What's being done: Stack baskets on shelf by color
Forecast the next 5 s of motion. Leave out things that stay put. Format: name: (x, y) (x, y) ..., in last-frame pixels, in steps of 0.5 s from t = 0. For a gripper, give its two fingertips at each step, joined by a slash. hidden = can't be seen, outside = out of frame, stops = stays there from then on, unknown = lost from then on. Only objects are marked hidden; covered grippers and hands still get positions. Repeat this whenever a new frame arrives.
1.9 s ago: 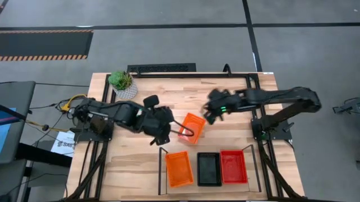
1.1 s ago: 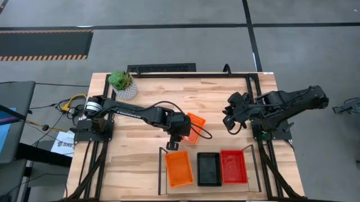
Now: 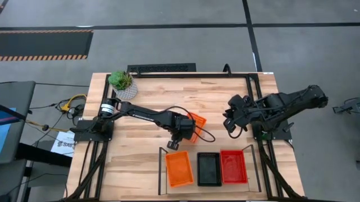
orange plastic basket: (193, 127) (193, 121) (192, 130) (185, 143) (178, 157) (177, 162) (177, 164) stops
robot's left gripper: (182, 136)/(182, 138) (186, 131)/(186, 131) (188, 143)/(188, 143) (177, 171)/(177, 171) (174, 178)/(174, 178) (172, 179)/(172, 179) (173, 180)/(173, 180) (175, 176)/(177, 181) (182, 186)/(182, 186) (179, 182)/(179, 182) (182, 176)/(182, 176)
robot's right gripper: (222, 115)/(225, 112) (227, 111)/(230, 109) (234, 105)/(237, 102) (234, 105)/(238, 102) (234, 105)/(238, 102) (235, 105)/(238, 102) stops

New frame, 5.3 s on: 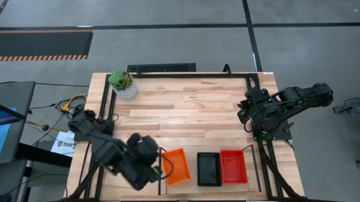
orange plastic basket: (176, 166) (176, 166) (176, 166) (178, 167) (182, 171) (185, 173) (187, 173) (189, 173) stops
orange plastic basket: (177, 166) (177, 166) (177, 166) (178, 167) (182, 171) (185, 173) (187, 173) (189, 173) stops
robot's left gripper: (159, 155)/(159, 155) (149, 159)/(149, 159) (156, 159)/(156, 159) (161, 154)/(161, 154) (169, 156)/(169, 156) (169, 165)/(169, 165) (172, 167)/(172, 167) (174, 156)/(174, 156) (170, 166)/(170, 166) (161, 165)/(161, 165) (161, 166)/(161, 166)
robot's right gripper: (237, 105)/(241, 102) (237, 105)/(240, 102) (237, 105)/(240, 102) (236, 105)/(239, 102) (236, 105)/(239, 102) (236, 105)/(239, 102) (236, 105)/(239, 102) (236, 105)/(240, 102) (216, 126)/(217, 122) (193, 163)/(192, 158) (185, 170)/(185, 166)

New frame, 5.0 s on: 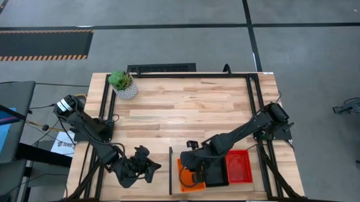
robot's left gripper: (161, 166)/(161, 166) (161, 166)/(161, 166) (157, 156)/(157, 156) (118, 133)/(118, 133) (104, 126)/(104, 126) (111, 133)/(111, 133) (122, 141)/(122, 141) (109, 126)/(109, 126) (131, 142)/(131, 142) (133, 142)/(133, 142) (134, 141)/(134, 141)
robot's right gripper: (185, 170)/(185, 166) (186, 163)/(186, 158) (192, 157)/(191, 151) (235, 111)/(234, 105) (254, 98)/(252, 94) (241, 106)/(241, 103) (228, 119)/(227, 115) (231, 116)/(230, 112) (226, 122)/(226, 118) stops

